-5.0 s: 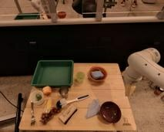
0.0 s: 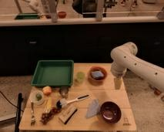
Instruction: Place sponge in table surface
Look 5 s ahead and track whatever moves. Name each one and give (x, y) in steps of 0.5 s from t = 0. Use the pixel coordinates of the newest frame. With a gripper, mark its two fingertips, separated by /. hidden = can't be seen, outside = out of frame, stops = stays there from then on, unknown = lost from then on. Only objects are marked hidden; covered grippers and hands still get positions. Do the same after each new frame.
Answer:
robot's right gripper: (117, 90)/(112, 74) (117, 90)/(112, 74) (117, 89)/(112, 73) (117, 88)/(112, 73) (117, 88)/(113, 73) (117, 87)/(113, 72) (117, 86)/(113, 72) (117, 86)/(113, 72) (115, 84)/(110, 69) (113, 83)/(107, 68) (110, 81)/(103, 67)

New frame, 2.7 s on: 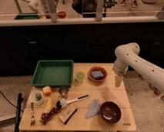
robot's right gripper: (117, 88)/(113, 73) (116, 85)/(112, 71) (116, 85)/(112, 70) (114, 83)/(108, 69) (112, 82)/(105, 68) (109, 81)/(101, 67) (106, 80)/(99, 67) (103, 79)/(96, 67) (101, 79)/(95, 68) (101, 80)/(93, 68) (100, 80)/(94, 69)

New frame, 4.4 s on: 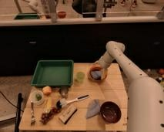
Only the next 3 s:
robot's right gripper: (101, 80)/(94, 68) (101, 80)/(93, 68) (101, 79)/(94, 69) (101, 80)/(94, 69) (101, 81)/(94, 70) (100, 81)/(95, 73) (98, 77)/(97, 76)

